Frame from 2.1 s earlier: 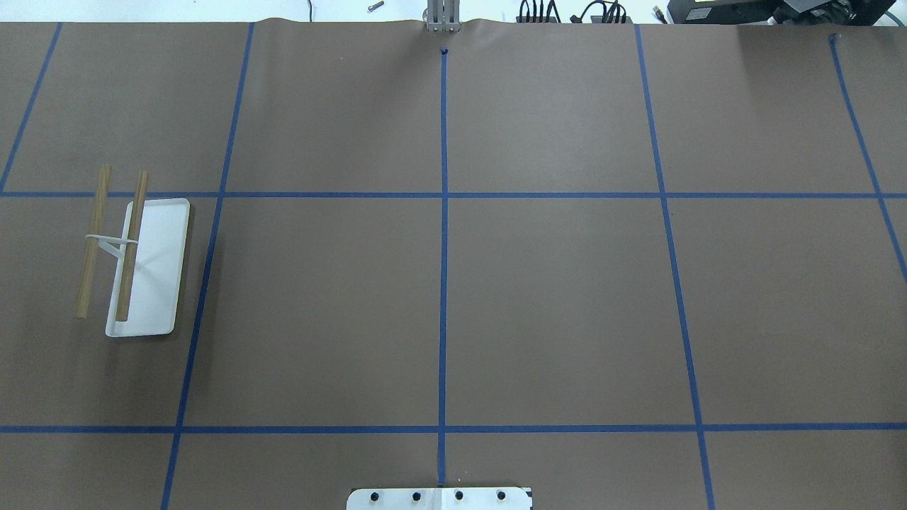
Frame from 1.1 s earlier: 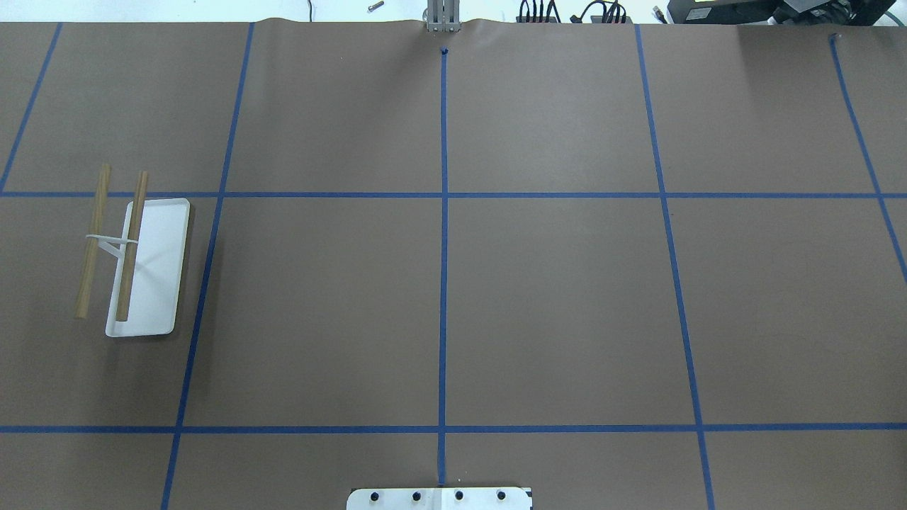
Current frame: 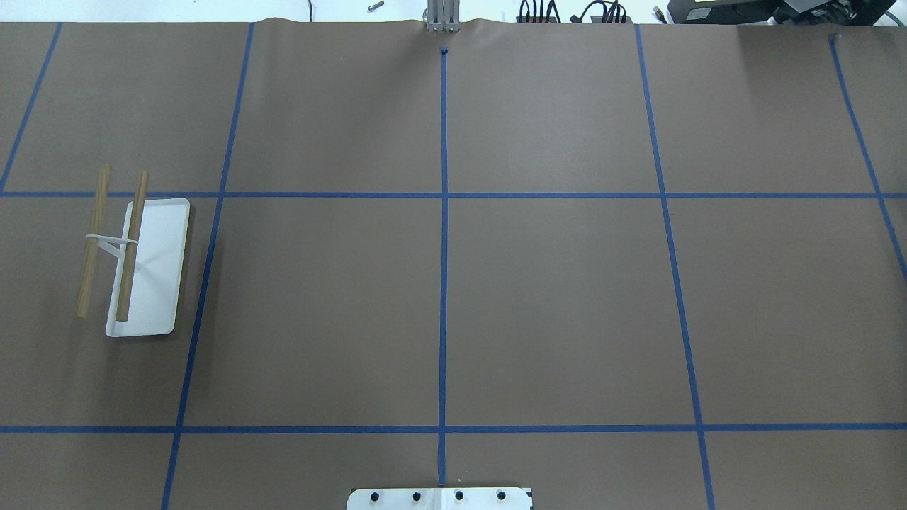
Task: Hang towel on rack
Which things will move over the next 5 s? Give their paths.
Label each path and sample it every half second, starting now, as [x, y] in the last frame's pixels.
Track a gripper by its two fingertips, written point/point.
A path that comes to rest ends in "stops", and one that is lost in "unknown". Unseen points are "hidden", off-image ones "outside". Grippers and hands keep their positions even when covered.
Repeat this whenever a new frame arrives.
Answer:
grey and blue towel: hidden hidden [826, 60] [699, 98] [589, 141] [561, 161] [546, 172] [543, 178] stops
left gripper: outside outside outside outside [401, 62]/[350, 107] [483, 64]/[437, 121] [529, 87]/[482, 144] [532, 94]/[491, 143] [532, 101]/[500, 138] [526, 105]/[506, 127] [520, 110]/[513, 117]
right gripper: outside outside outside outside [587, 137]/[593, 133] [558, 163]/[563, 160] [539, 177]/[544, 176] [538, 185]/[543, 183] [539, 191]/[545, 189] [545, 194]/[550, 192] [550, 196]/[556, 195]

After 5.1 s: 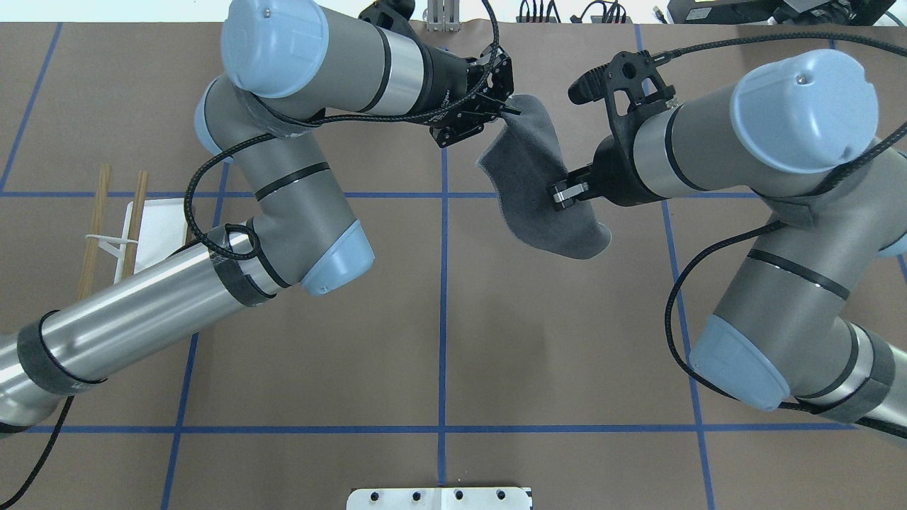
grey and blue towel: [541, 183] [431, 162] [322, 142] [237, 168] [152, 195] [114, 213] [108, 216] [118, 218] [132, 220] stops
left gripper: [519, 111]/[514, 115] [413, 91]/[409, 95] [307, 71]/[303, 77] [205, 107]/[201, 113] [102, 143]/[99, 150] [38, 185]/[36, 192] [20, 197]/[19, 204] [17, 197]/[16, 204] outside outside outside
right gripper: [551, 197]/[557, 195] [621, 195]/[657, 187] [689, 194]/[756, 178] [727, 180]/[793, 167] [766, 165]/[831, 156] [783, 154]/[848, 151] [791, 149]/[857, 147] [798, 147]/[865, 146] [829, 155]/[886, 154] [863, 166]/[906, 166] outside

